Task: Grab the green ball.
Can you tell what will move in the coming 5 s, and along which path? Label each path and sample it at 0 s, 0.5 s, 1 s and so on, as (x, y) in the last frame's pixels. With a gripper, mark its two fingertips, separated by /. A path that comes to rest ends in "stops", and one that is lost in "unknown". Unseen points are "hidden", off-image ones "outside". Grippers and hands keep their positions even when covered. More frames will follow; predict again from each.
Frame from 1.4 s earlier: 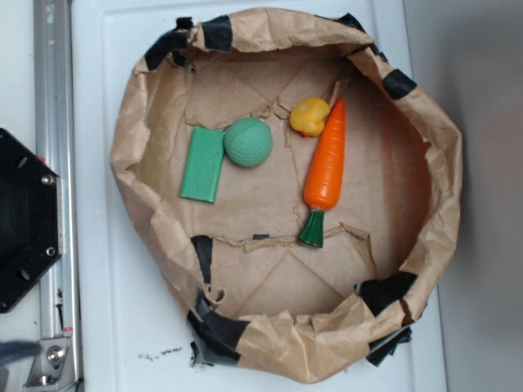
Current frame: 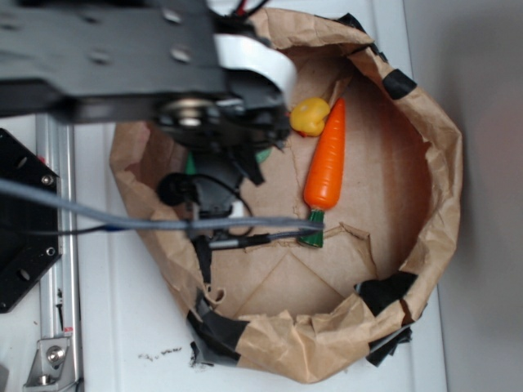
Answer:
green dimpled ball: (248, 142) (248, 144) (248, 148) (250, 161) (250, 163) hidden (250, 163) hidden hidden hidden hidden
orange toy carrot: (325, 171) (326, 169) (333, 157) hidden (337, 154) (337, 154) (337, 154) (337, 154) (337, 149) (340, 143) hidden
black robot gripper: (217, 178)/(230, 88) (272, 186)/(282, 107) (282, 170)/(288, 134) (298, 183)/(307, 107) (283, 193)/(295, 94) (251, 196)/(266, 99) (253, 193)/(268, 108) (250, 176)/(264, 101) (255, 165)/(270, 95) (259, 149)/(267, 110) (315, 200)/(320, 155)

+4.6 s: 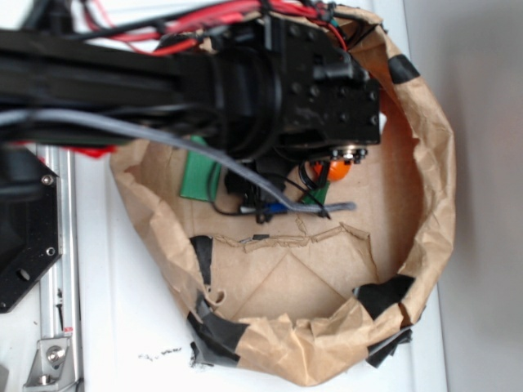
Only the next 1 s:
black robot gripper: (260, 145)/(266, 113) (319, 207)/(325, 160) (339, 241)/(346, 184)

